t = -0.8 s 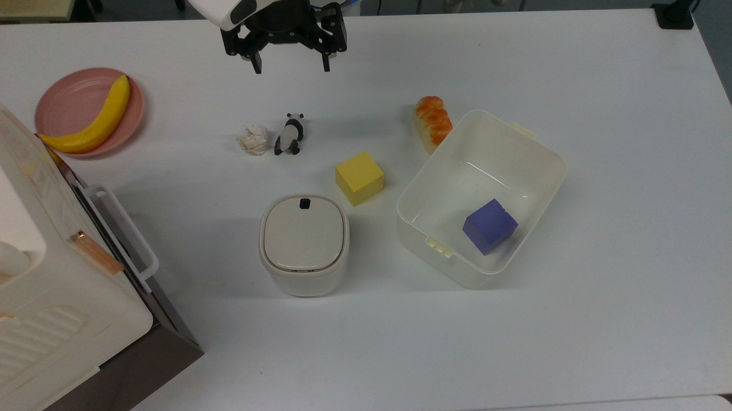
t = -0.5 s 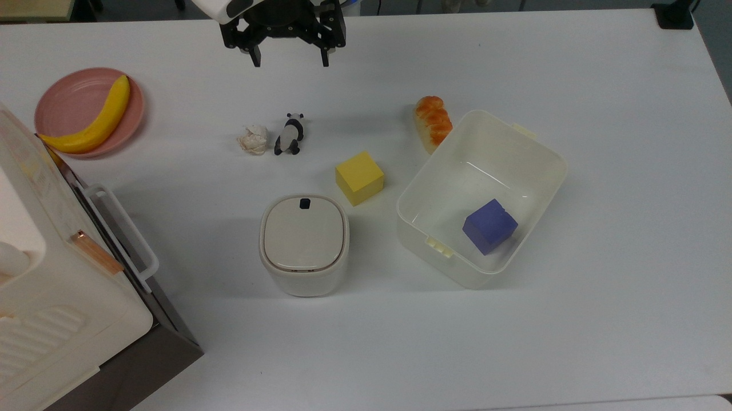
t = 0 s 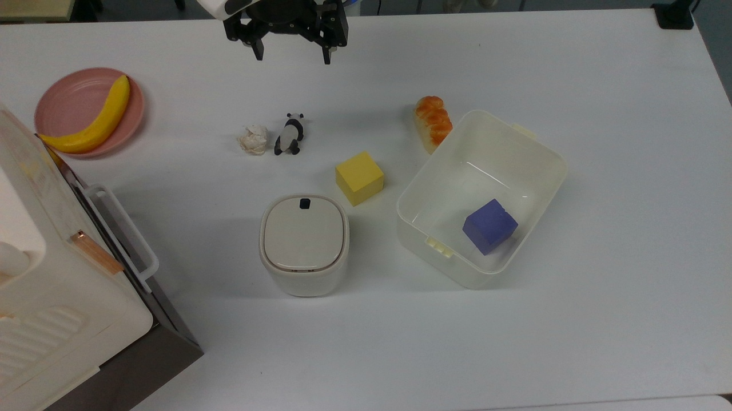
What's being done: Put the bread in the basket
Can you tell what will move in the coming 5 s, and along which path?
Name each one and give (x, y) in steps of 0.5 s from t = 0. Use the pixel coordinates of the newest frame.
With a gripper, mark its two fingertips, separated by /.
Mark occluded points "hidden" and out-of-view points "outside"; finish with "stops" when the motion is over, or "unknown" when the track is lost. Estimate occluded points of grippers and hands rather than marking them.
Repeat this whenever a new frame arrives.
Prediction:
golden bread loaf: (433, 124) (433, 124) (433, 124) (433, 124) (433, 124) (433, 124) (433, 124) (433, 124) (433, 123) (435, 100) (447, 92)
gripper: (262, 55)/(324, 59) (262, 58)/(324, 62) (284, 63)/(345, 66) (284, 64)/(346, 66) (277, 84)/(340, 86) (329, 102)/(383, 95) (395, 113)/(440, 100) (409, 114)/(450, 103) (404, 121)/(438, 114) (418, 93)/(427, 90) (423, 53)/(437, 48)

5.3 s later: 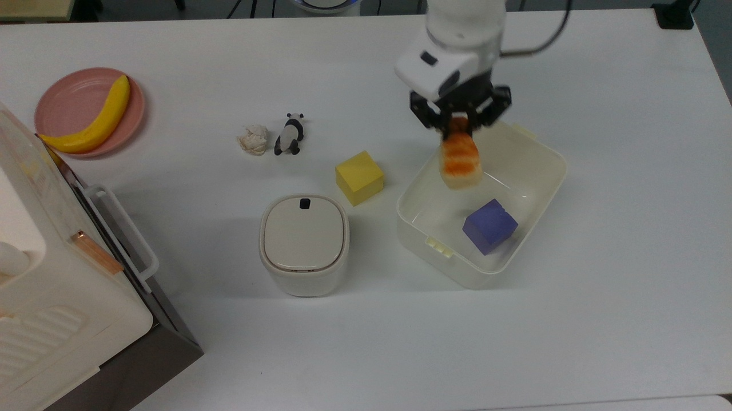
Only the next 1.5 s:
golden bread loaf: (460, 153) (475, 178) (470, 154) (470, 154)
gripper: (447, 138)/(467, 137) (453, 156)/(508, 163) (387, 98)/(443, 99) (305, 74)/(365, 83)

